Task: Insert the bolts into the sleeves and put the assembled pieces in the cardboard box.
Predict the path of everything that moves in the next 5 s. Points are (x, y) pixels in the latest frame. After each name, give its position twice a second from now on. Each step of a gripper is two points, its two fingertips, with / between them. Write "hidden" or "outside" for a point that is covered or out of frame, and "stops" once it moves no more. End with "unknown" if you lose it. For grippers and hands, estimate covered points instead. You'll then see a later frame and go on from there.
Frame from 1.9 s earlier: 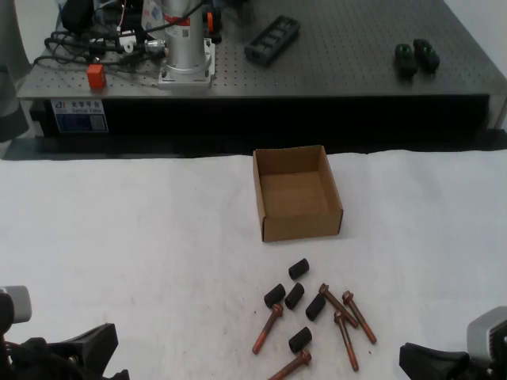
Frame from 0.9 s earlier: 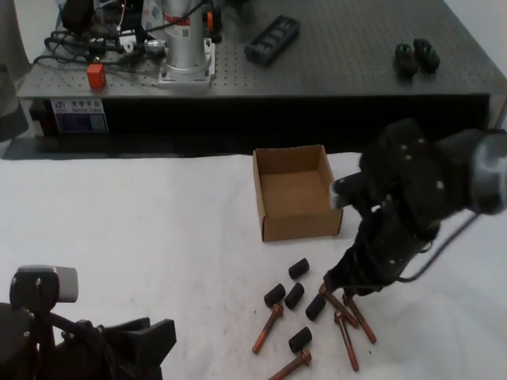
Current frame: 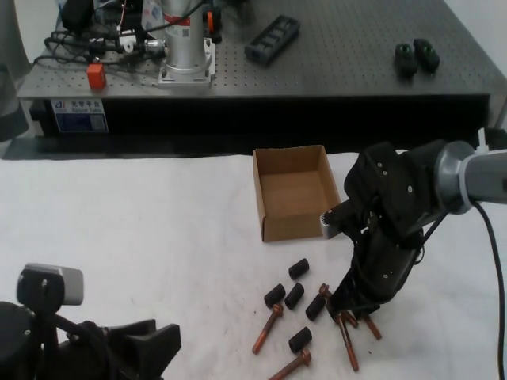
copper bolt: (363, 315) (397, 250) (425, 281) (441, 300) (432, 251) (409, 128) (379, 70) (347, 78) (343, 98) (320, 114) (296, 136)
black sleeve: (299, 269) (299, 269) (299, 269) (299, 269) (297, 246) (292, 188) (300, 165) (324, 154) (330, 164) (316, 146) (297, 129)
left gripper: (177, 335)/(153, 325) (239, 280)/(219, 255) (281, 266)/(264, 249) (305, 266)/(292, 255) (302, 254)/(290, 246) (297, 194)/(286, 187) (306, 170)/(295, 161) (330, 158)/(320, 147) (336, 168)/(326, 157) (323, 151)/(312, 140) (303, 133)/(291, 127)
right gripper: (356, 317)/(367, 310) (389, 245)/(400, 239) (416, 271)/(426, 263) (432, 287)/(442, 278) (423, 238)/(434, 228) (403, 115)/(412, 105) (373, 59)/(383, 48) (340, 63)/(351, 55) (336, 84)/(348, 74) (352, 98)/(363, 84) (397, 123)/(405, 107)

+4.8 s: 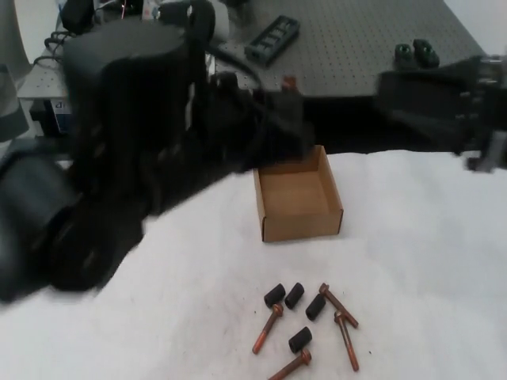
copper bolt: (290, 119) (306, 163) (316, 185) (322, 195) (322, 195) hidden (322, 195) stops
black sleeve: (291, 112) (306, 155) (316, 180) (321, 191) stops
copper bolt: (338, 306) (338, 306) (338, 306) (338, 306) (339, 306) (350, 290) (397, 280) (443, 300) (450, 304) (409, 230) (366, 158)
black sleeve: (300, 340) (300, 340) (300, 340) (300, 340) (300, 340) (300, 340) (300, 340) (300, 339) (299, 337) (301, 287) (310, 247)
left gripper: (298, 116)/(286, 108) (311, 159)/(300, 156) (311, 151)/(294, 149) (284, 178)/(264, 178) (240, 254)/(223, 264) (246, 296)/(228, 307) (279, 339)/(263, 333) (298, 348)/(283, 337) (301, 344)/(285, 334) (306, 295)/(294, 283) (317, 261)/(306, 244)
right gripper: (379, 100)/(387, 82) (426, 159)/(432, 145) (433, 198)/(440, 186) (394, 251)/(408, 243) (338, 307)/(358, 301) (342, 293)/(357, 286) (388, 273)/(399, 266) (432, 288)/(444, 278) (437, 291)/(449, 281) (400, 220)/(412, 209) (361, 146)/(372, 133)

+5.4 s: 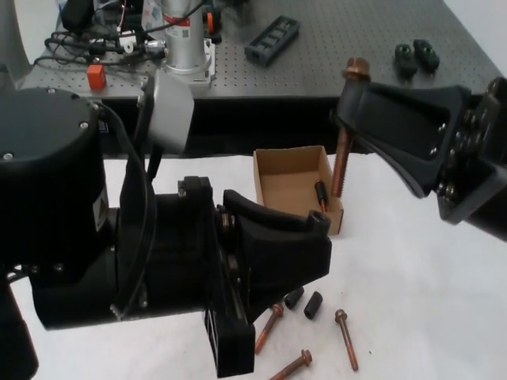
copper bolt: (347, 126) (337, 146) (333, 169) (323, 166) (313, 163) (303, 160) (302, 180) (310, 192) (315, 196) stops
black sleeve: (318, 236) (322, 248) (326, 246) (319, 215) (312, 184) (304, 154) (303, 173) (310, 187) (314, 192) stops
left gripper: (326, 256)/(314, 235) (330, 269)/(317, 247) (335, 267)/(322, 245) (327, 230)/(314, 216) (318, 194)/(306, 186) (310, 158)/(298, 156) (309, 178)/(297, 177) (309, 163)/(289, 162) (276, 166)/(254, 169) (222, 199)/(204, 206) (215, 220)/(198, 226)
right gripper: (341, 111)/(353, 97) (331, 131)/(345, 116) (326, 153)/(341, 139) (365, 168)/(378, 151) (404, 182)/(415, 163) (443, 197)/(452, 176) (438, 211)/(447, 190) (429, 208)/(439, 187) (393, 246)/(408, 233) (341, 321)/(363, 321) (339, 329)/(360, 326)

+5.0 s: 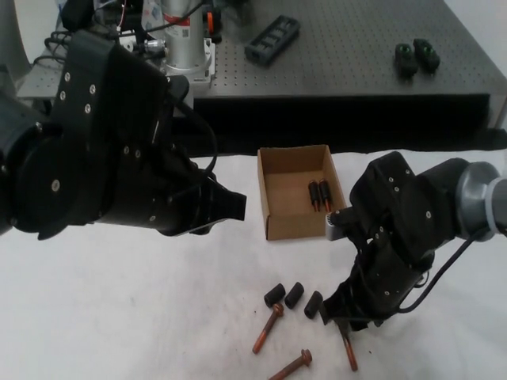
copper bolt: (347, 340) (347, 340) (348, 339) (361, 331) (411, 311) (440, 334) (438, 335) (425, 288) (384, 165) (355, 127) (351, 142)
black sleeve: (294, 295) (294, 295) (294, 295) (294, 295) (294, 295) (294, 295) (293, 295) (295, 266) (318, 223) (339, 210) (343, 203)
left gripper: (215, 220)/(198, 226) (215, 220)/(198, 226) (215, 221)/(198, 227) (227, 235)/(210, 240) (277, 279)/(259, 278) (295, 290)/(280, 279) (300, 298)/(286, 287) (301, 273)/(288, 265) (324, 229)/(314, 219) (345, 217)/(335, 204) (349, 212)/(339, 197)
right gripper: (339, 329)/(360, 326) (334, 337)/(353, 333) (337, 340)/(354, 335) (354, 329)/(367, 324) (403, 304)/(416, 300) (432, 322)/(445, 315) (431, 323)/(443, 316) (418, 276)/(430, 269) (377, 151)/(389, 142) (351, 112)/(363, 101) (346, 128)/(357, 117)

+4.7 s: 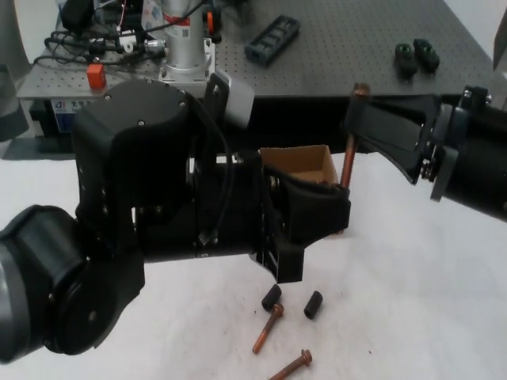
copper bolt: (353, 137) (349, 146) (317, 119) (309, 148) (303, 187) (283, 201) (273, 201) (280, 200) (285, 200) stops
black sleeve: (341, 202) (344, 203) (316, 122) (309, 141) (303, 182) (283, 202) (273, 203) (280, 203) (285, 203) stops
black sleeve: (313, 305) (313, 305) (313, 305) (313, 305) (313, 305) (313, 305) (313, 305) (314, 306) (317, 307) (315, 307) (323, 308)
left gripper: (347, 211)/(337, 196) (350, 212)/(340, 197) (323, 128)/(311, 119) (315, 146)/(303, 142) (310, 171)/(296, 169) (290, 138)/(265, 132) (236, 180)/(215, 179) (215, 224)/(197, 230) (218, 228)/(200, 235) (220, 229)/(202, 236) (229, 240)/(209, 245)
right gripper: (349, 121)/(360, 111) (344, 132)/(355, 120) (397, 130)/(405, 112) (416, 153)/(424, 137) (415, 191)/(425, 176) (363, 260)/(384, 243) (319, 301)/(343, 297) (307, 310)/(330, 306) (309, 315)/(329, 311) (307, 312)/(324, 309) (315, 313)/(331, 310)

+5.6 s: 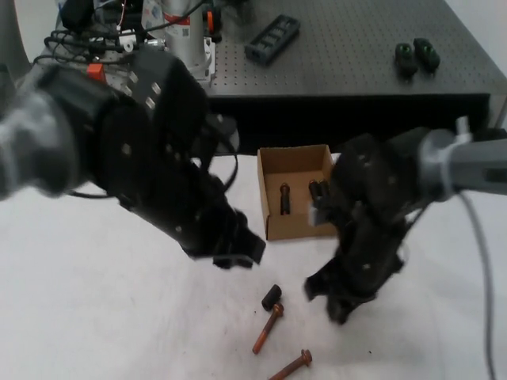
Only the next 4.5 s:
black sleeve: (341, 310) (380, 297) (418, 284) (426, 281) (426, 282) (412, 279) (341, 264) (312, 239) (311, 207) (332, 167)
copper bolt: (268, 328) (269, 328) (271, 329) (273, 331) (275, 332) (281, 311) (299, 199) (307, 156) (310, 159) (331, 178)
black sleeve: (272, 297) hidden hidden hidden hidden hidden (280, 305) stops
left gripper: (246, 262)/(223, 263) (261, 291)/(243, 287) (277, 320)/(263, 311) (281, 329)/(268, 320) (282, 334)/(270, 324) (286, 314)/(275, 305) (305, 198)/(295, 189) (314, 154)/(305, 145) (317, 156)/(308, 147) (330, 179)/(318, 161)
right gripper: (333, 315)/(349, 313) (371, 301)/(388, 299) (409, 288)/(427, 285) (417, 285)/(435, 282) (417, 286)/(435, 282) (403, 283)/(420, 279) (335, 272)/(343, 259) (306, 248)/(312, 232) (305, 215)/(311, 200) (328, 174)/(334, 159)

